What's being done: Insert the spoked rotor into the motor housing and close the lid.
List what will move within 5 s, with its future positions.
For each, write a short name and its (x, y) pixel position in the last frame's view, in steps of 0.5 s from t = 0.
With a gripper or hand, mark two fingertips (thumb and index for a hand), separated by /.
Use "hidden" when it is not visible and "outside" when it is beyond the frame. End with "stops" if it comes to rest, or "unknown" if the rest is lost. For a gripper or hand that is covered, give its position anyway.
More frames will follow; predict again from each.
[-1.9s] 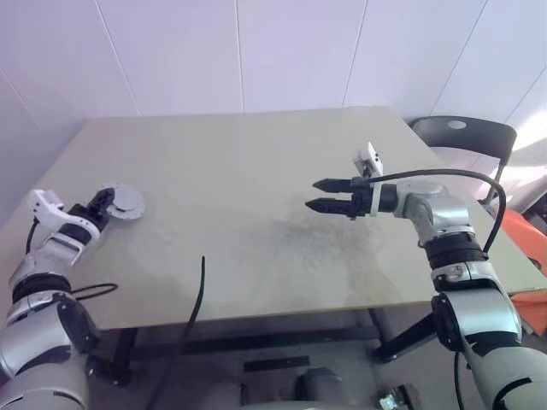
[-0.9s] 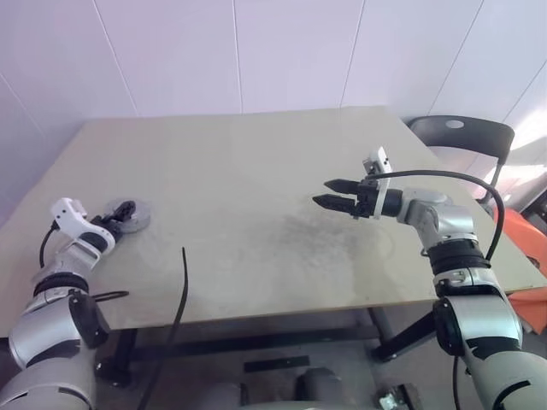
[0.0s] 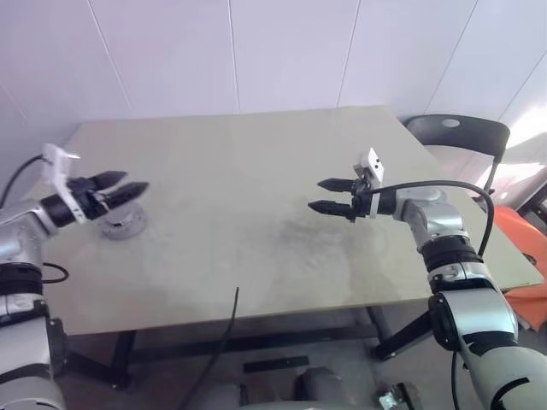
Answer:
left gripper: (127, 173)/(149, 184) (209, 193)/(218, 222) (219, 203)/(226, 232) (221, 201)/(227, 229) (220, 199)/(228, 227) (218, 199)/(226, 227) (215, 199)/(223, 226) (213, 196)/(224, 223) (205, 180)/(222, 201) (185, 169)/(211, 179) (173, 182)/(199, 179)
right gripper: (308, 204)/(317, 184) (311, 220)/(313, 189) (311, 220)/(313, 189) (311, 217)/(313, 187) (311, 214)/(313, 185) (309, 213)/(311, 184) (307, 213)/(309, 183) (305, 210)/(307, 181) (299, 195)/(308, 169) (295, 179)/(312, 162) (291, 175)/(313, 169)

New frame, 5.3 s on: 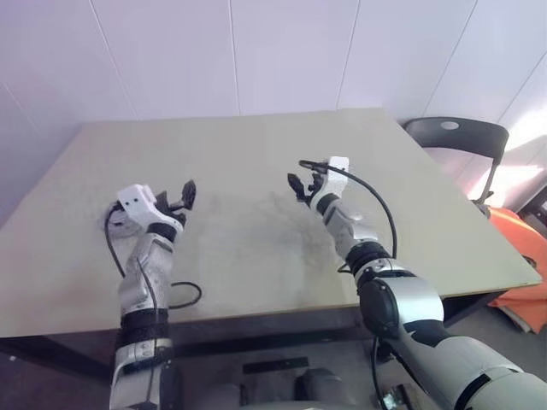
round metal motor housing: (123, 223) (123, 223) (123, 223) (123, 223) (123, 223) (123, 223) (121, 222) (105, 218) (67, 208) stops
round silver motor lid: (122, 218) (122, 218) (122, 218) (122, 218) (122, 218) (122, 218) (120, 217) (104, 211) (68, 193) stops
left gripper: (165, 190)/(192, 179) (158, 185)/(187, 175) (155, 182)/(184, 172) (152, 182)/(180, 172) (152, 185)/(180, 174) (153, 184)/(181, 172) (159, 184)/(187, 172) (161, 182)/(189, 170) stops
right gripper: (288, 173)/(313, 173) (282, 168)/(306, 169) (273, 163)/(297, 164) (271, 163)/(295, 163) (266, 164)/(290, 165) (266, 165)/(290, 165) (267, 166)/(291, 166) (272, 162)/(296, 162) (275, 161)/(299, 162) (276, 159)/(300, 160) (278, 157)/(302, 157)
hand on the left: outside outside outside outside outside outside (29, 216)/(50, 219) (102, 197)/(118, 212) (75, 177)/(90, 196) (66, 185)/(79, 202) (57, 193)/(68, 208)
hand on the right: outside outside outside outside outside outside outside (18, 168)/(34, 180) (67, 180)/(95, 197) (60, 180)/(93, 193) (54, 180)/(91, 189)

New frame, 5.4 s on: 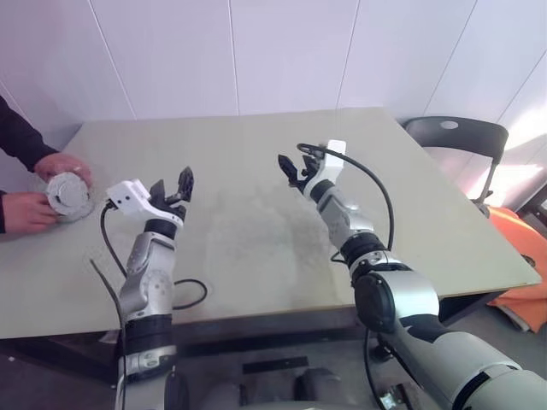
round metal motor housing: (72, 204) (60, 201) (50, 198) (50, 198) (49, 196) (45, 200) (42, 203) stops
round silver motor lid: (67, 193) (61, 191) (56, 190) (56, 188) (54, 186) (41, 190) (33, 193) stops
spoked rotor: hidden hidden hidden hidden hidden hidden (27, 233) (4, 181) (1, 132) (0, 126) (0, 119)
left gripper: (162, 179)/(188, 166) (165, 179)/(192, 168) (171, 182)/(197, 172) (172, 196)/(199, 186) (161, 206)/(189, 195) (141, 215)/(171, 203) (132, 223)/(163, 211) (142, 220)/(172, 208) (141, 218)/(172, 207) (142, 215)/(173, 204) (147, 216)/(178, 206)
right gripper: (279, 155)/(303, 155) (299, 164)/(323, 163) (323, 178)/(346, 173) (329, 189)/(351, 181) (320, 188)/(342, 180) (313, 189)/(335, 181) (308, 189)/(329, 181) stops
hand on the left: (50, 199)/(59, 213) (44, 193)/(54, 208) (40, 187)/(49, 204) (38, 185)/(48, 203) (33, 194)/(42, 208) (14, 225)/(24, 234) (8, 228)/(21, 238) (1, 188)/(3, 199) outside (6, 131)/(19, 132) (3, 122)/(13, 127)
hand on the right: (49, 179)/(89, 186) (43, 181)/(78, 183) (38, 183)/(68, 181) (29, 180)/(60, 175) (19, 177)/(54, 170) (11, 181)/(57, 178) (5, 178)/(55, 184) (6, 147)/(21, 154) (1, 129)/(9, 120) (0, 122)/(8, 124) (1, 113)/(8, 126)

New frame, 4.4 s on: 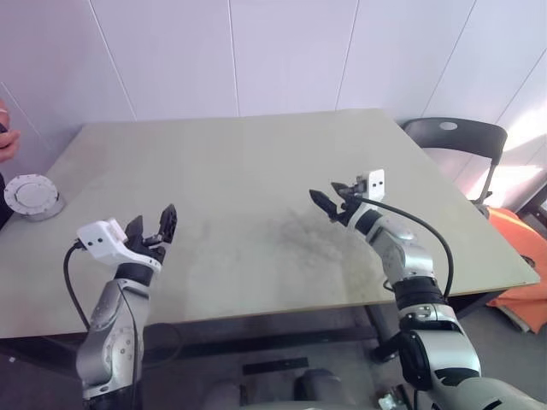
spoked rotor: (0, 127) (0, 121) (1, 114) (1, 113) (2, 116) (3, 119) (4, 126) (47, 138) (176, 188) (199, 213) (203, 211)
left gripper: (141, 214)/(172, 203) (146, 215)/(177, 205) (150, 216)/(182, 207) (153, 219)/(185, 210) (153, 217)/(185, 208) (153, 214)/(185, 205) (154, 210)/(186, 202) (157, 212)/(189, 202) stops
right gripper: (309, 190)/(331, 182) (308, 192)/(330, 183) (307, 194)/(329, 184) (305, 196)/(327, 186) (304, 196)/(326, 186) (303, 196)/(326, 186) (302, 196)/(325, 186) stops
hand on the left: (6, 132)/(20, 133) (4, 124)/(14, 128) (1, 115)/(8, 123) (1, 115)/(7, 126) (7, 121)/(11, 130) (12, 126)/(15, 135) (15, 135)/(19, 146) (28, 140)/(46, 153) (137, 249)/(151, 258) stops
hand on the right: (0, 124)/(8, 123) (1, 115)/(8, 126) (2, 106)/(8, 128) (3, 105)/(8, 133) (7, 111)/(13, 137) (12, 117)/(18, 141) (12, 121)/(22, 146) (43, 122)/(75, 153) (179, 182)/(189, 175) (197, 201)/(208, 194) (185, 164)/(201, 154)

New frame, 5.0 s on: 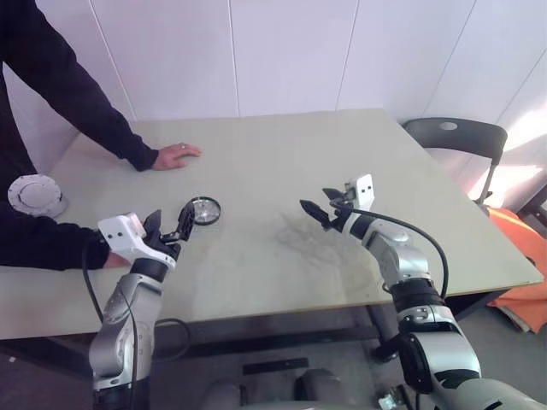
round metal motor housing: (44, 203) (44, 203) (44, 203) (44, 203) (44, 203) (44, 203) (44, 203) (44, 203) (44, 203) (44, 203) (67, 198)
round silver motor lid: (34, 195) (34, 195) (34, 195) (34, 195) (34, 195) (34, 195) (34, 195) (34, 195) (34, 195) (34, 195) (59, 188)
spoked rotor: (203, 211) (200, 211) (201, 211) (201, 211) hidden hidden hidden hidden hidden (177, 267) (177, 267)
hand on the left: (136, 247)/(149, 256) (128, 237)/(141, 249) (194, 133)/(204, 140) (295, 224)/(300, 228) (278, 244)/(284, 252) (213, 253)/(220, 265) (148, 262)/(155, 277) (128, 267)/(134, 282) (119, 266)/(126, 282) (110, 266)/(118, 281) (87, 223)/(99, 232)

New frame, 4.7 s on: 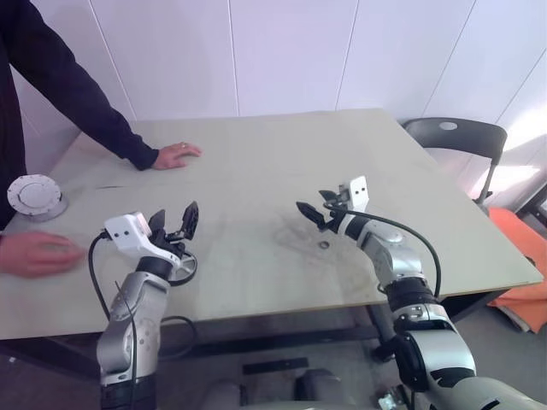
round metal motor housing: (44, 203) (83, 195) (171, 202) (241, 219) (247, 227) (253, 234) (259, 242) stops
round silver motor lid: (34, 195) (76, 183) (165, 179) (250, 187) (263, 193) (261, 198) (260, 202) stops
hand on the left: (73, 243)/(85, 253) (97, 209)/(108, 219) (176, 187)/(185, 196) (238, 213)/(255, 220) (237, 233)/(263, 240) (237, 237)/(266, 245) (238, 241)/(269, 250) (180, 213)/(202, 222) (75, 168)/(85, 174) outside outside
hand on the right: (186, 164)/(201, 154) (186, 164)/(201, 154) (186, 164)/(201, 154) (187, 164)/(203, 154) (187, 164)/(203, 154) (187, 164)/(203, 154) (187, 164)/(203, 154) (187, 164)/(202, 154) (187, 164)/(201, 154) (143, 171)/(163, 169) (123, 236)/(147, 231)

